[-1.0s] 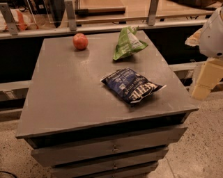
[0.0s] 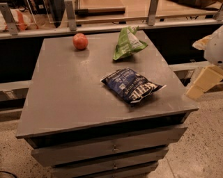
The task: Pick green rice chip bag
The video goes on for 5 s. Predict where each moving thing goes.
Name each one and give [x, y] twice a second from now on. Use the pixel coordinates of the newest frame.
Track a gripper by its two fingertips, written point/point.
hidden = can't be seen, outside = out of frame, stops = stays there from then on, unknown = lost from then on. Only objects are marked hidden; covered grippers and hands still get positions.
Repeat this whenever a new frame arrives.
green rice chip bag: [129, 43] [129, 43] [129, 43] [129, 43] [129, 43] [129, 43] [129, 43] [129, 43] [129, 43] [126, 42] [125, 42]
robot gripper with yellow fingers: [186, 99]/[187, 89] [179, 88]/[182, 79] [169, 73]/[172, 67] [164, 68]/[168, 63] [158, 64]/[161, 59] [150, 59]/[153, 54] [142, 54]/[146, 50] [132, 55]/[136, 50] [121, 56]/[125, 52] [116, 52]/[120, 48] [116, 49]/[120, 45]

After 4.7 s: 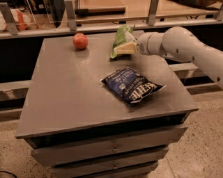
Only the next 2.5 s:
green rice chip bag: [125, 42] [124, 41] [123, 41] [122, 39] [119, 35] [117, 31]
robot gripper with yellow fingers: [114, 51]/[119, 47] [116, 48]/[120, 45] [118, 46]/[121, 43] [119, 43]/[122, 40] [119, 39]/[121, 36] [118, 35]/[121, 32]

